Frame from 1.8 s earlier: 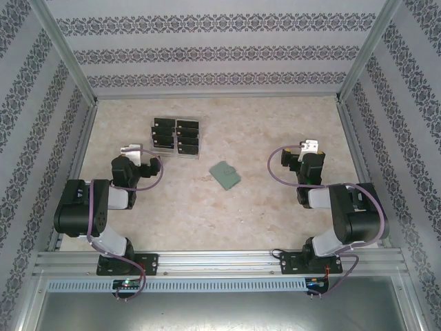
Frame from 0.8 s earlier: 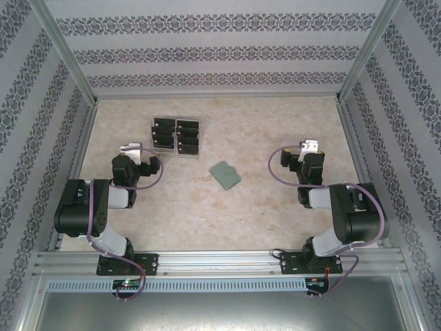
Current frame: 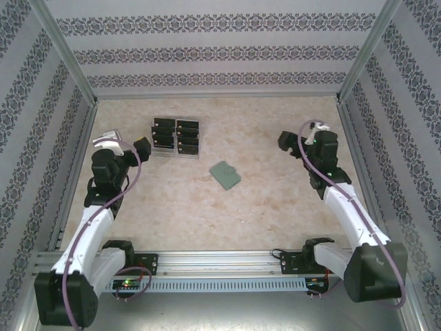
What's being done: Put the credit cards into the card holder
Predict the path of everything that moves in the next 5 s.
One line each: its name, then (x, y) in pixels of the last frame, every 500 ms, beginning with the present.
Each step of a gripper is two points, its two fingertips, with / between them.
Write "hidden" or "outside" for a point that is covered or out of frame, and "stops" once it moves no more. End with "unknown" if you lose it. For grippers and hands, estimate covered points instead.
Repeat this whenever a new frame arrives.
green card holder wallet: (225, 175) (225, 175) (225, 175) (225, 175) (225, 175) (226, 175) (229, 176) (225, 180) (219, 186) (213, 185) (207, 184)
robot's left gripper: (120, 144)/(143, 138) (145, 167)/(166, 159) (154, 167)/(176, 159) (159, 167)/(180, 159) (160, 167)/(182, 160) (161, 168)/(182, 160) (161, 167)/(182, 160) (163, 168)/(184, 160) (175, 172)/(195, 164) (182, 181)/(200, 174) (190, 179)/(202, 174)
robot's right gripper: (284, 134)/(304, 141) (227, 172)/(249, 167) (224, 164)/(238, 158) (227, 172)/(237, 166) (223, 172)/(234, 166) (225, 173)/(233, 168) (229, 173)/(234, 171) (233, 172)/(233, 172) (221, 181)/(221, 181) (214, 183)/(214, 183) (209, 180)/(209, 180)

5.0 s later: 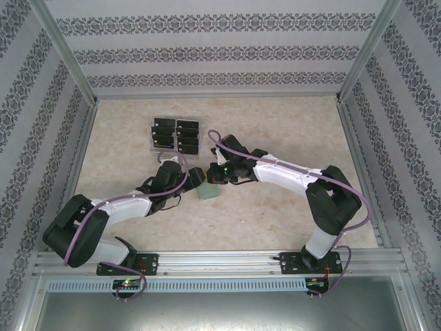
robot's left gripper: (189, 179)/(202, 174) (199, 173)/(199, 173) (196, 170)/(196, 170) (196, 172)/(196, 172) (195, 170)/(195, 170) (195, 169)/(195, 169) (192, 169)/(197, 167) (174, 177)/(189, 173) (173, 184)/(189, 181) (189, 170)/(207, 170) (193, 171)/(210, 172)
robot's right gripper: (209, 180)/(209, 180) (208, 180)/(208, 180) (221, 175)/(221, 176) (211, 177)/(224, 180) (214, 184)/(225, 187) (211, 185)/(215, 187) (213, 181)/(213, 181) (216, 184)/(216, 185) (223, 193)/(223, 194) (228, 196)/(228, 196) (227, 190)/(227, 190)

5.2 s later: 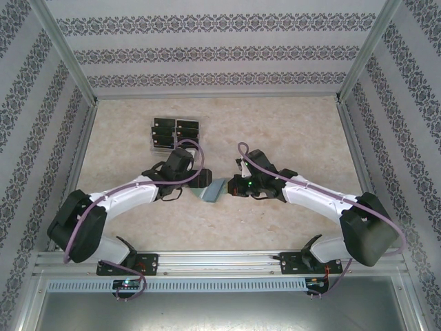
green card holder wallet: (210, 189) (210, 189) (213, 191) (205, 200) stops
robot's left gripper: (191, 175)/(209, 176) (191, 176)/(210, 178) (200, 184)/(201, 184) (190, 196)/(191, 196) (189, 196)/(190, 195) (190, 196)/(191, 195) (190, 196)/(191, 196) (188, 198)/(190, 197) (186, 198)/(191, 196) (156, 202)/(175, 191) (144, 204)/(163, 191)
robot's right gripper: (228, 189)/(229, 189) (231, 189)/(231, 190) (236, 193)/(236, 193) (233, 197)/(236, 198) (220, 195)/(230, 196) (210, 202)/(221, 202) (207, 202)/(217, 203) (202, 202)/(211, 203) (196, 200)/(206, 200) (187, 200)/(197, 201) (179, 204)/(189, 205)

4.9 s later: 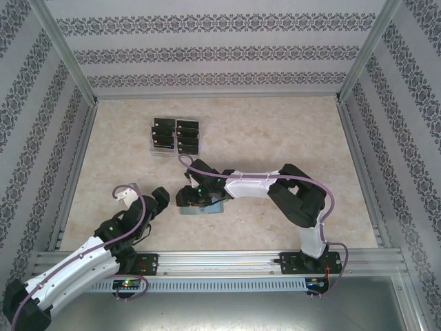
robot's left gripper: (144, 205)/(162, 192) (153, 193)/(175, 184) (169, 195)/(192, 191) (165, 201)/(189, 196) (164, 201)/(187, 194) stops
robot's right gripper: (179, 204)/(189, 204) (186, 176)/(196, 178) (212, 156)/(222, 157) (198, 141)/(206, 138) (185, 150)/(190, 144) (187, 151)/(192, 146) (190, 151)/(193, 146) (186, 151)/(190, 145) (187, 143)/(190, 137) (189, 147)/(192, 141) (190, 147)/(191, 145)

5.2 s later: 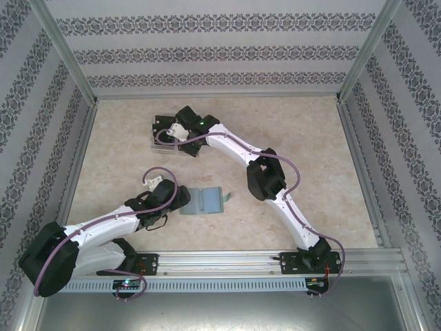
black credit card: (188, 150) (188, 150) (189, 148) (190, 145) (198, 142) (218, 171) (214, 190) (208, 195) (206, 199) stops
robot's left gripper: (163, 203)/(184, 193) (163, 204)/(184, 194) (163, 203)/(184, 194) (163, 203)/(184, 194) (160, 200)/(182, 191) (157, 199)/(181, 194) (162, 201)/(186, 200) (158, 203)/(183, 203) (157, 205)/(181, 205) stops
robot's right gripper: (190, 147)/(190, 146) (189, 147)/(190, 147) (188, 145)/(188, 145) (186, 139)/(186, 139) (197, 135)/(197, 135) (225, 166)/(225, 166) (217, 190)/(217, 190) (213, 193)/(213, 193) (211, 199)/(211, 199) stops

